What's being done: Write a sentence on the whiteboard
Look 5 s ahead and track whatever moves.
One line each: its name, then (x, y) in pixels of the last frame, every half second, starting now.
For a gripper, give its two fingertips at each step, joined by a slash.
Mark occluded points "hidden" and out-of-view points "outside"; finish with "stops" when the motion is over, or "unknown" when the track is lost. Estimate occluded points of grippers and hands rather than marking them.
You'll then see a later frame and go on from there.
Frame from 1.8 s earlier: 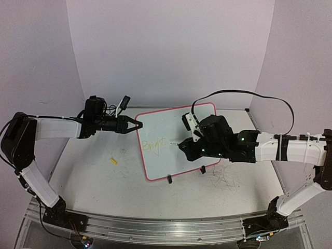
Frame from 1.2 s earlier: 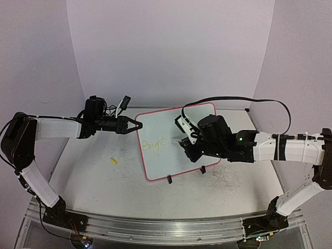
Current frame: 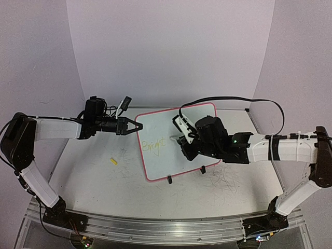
white marker with yellow ink: (178, 141) (179, 144) (181, 145) (181, 144) (181, 144) (181, 145) (181, 148) (181, 150) (181, 147) stops
right gripper: (177, 140)/(177, 142) (179, 143)/(179, 145) (181, 144)/(180, 147) (181, 143)/(181, 146) (181, 143)/(180, 145) (181, 144)/(180, 146) (180, 147)/(180, 149) (180, 148)/(180, 151) (180, 146)/(180, 149) stops

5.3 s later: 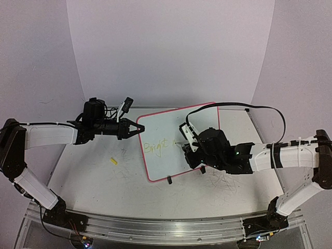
white marker with yellow ink: (183, 147) (183, 149) (184, 150) (183, 144) (184, 146) (185, 148) (186, 147) (188, 146) stops
right gripper: (182, 147)/(182, 149) (183, 148)/(183, 151) (183, 149)/(183, 151) (183, 143)/(182, 146) (183, 145)/(183, 147) (184, 147)/(184, 149) (186, 146)/(186, 149) (187, 145)/(187, 148) stops

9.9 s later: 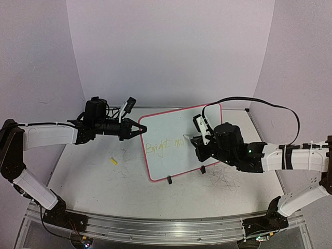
white marker with yellow ink: (191, 140) (191, 142) (192, 145) (192, 145) (192, 147) (191, 149) (191, 146) (191, 144) (192, 145) (193, 148) (193, 144)
right gripper: (191, 139)/(190, 141) (190, 141)/(190, 143) (191, 144)/(191, 146) (191, 144)/(191, 147) (191, 146)/(191, 149) (191, 148)/(190, 151) (190, 145)/(190, 148) (190, 142)/(190, 145) (192, 143)/(191, 146) (192, 146)/(192, 149) (192, 142)/(192, 145)

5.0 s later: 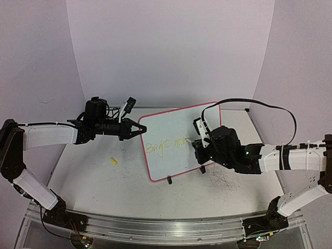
white marker with yellow ink: (192, 144) (193, 143) (195, 149) (197, 143) (196, 145) (196, 145) (197, 144) (196, 145) (197, 147) (198, 145) (199, 143)
right gripper: (192, 142)/(191, 145) (193, 142)/(193, 144) (194, 147)/(193, 150) (197, 141)/(197, 144) (195, 144)/(195, 147) (196, 143)/(195, 146) (196, 142)/(196, 145) (195, 143)/(195, 146) (196, 145)/(196, 148) (198, 144)/(197, 146) (199, 142)/(199, 145)

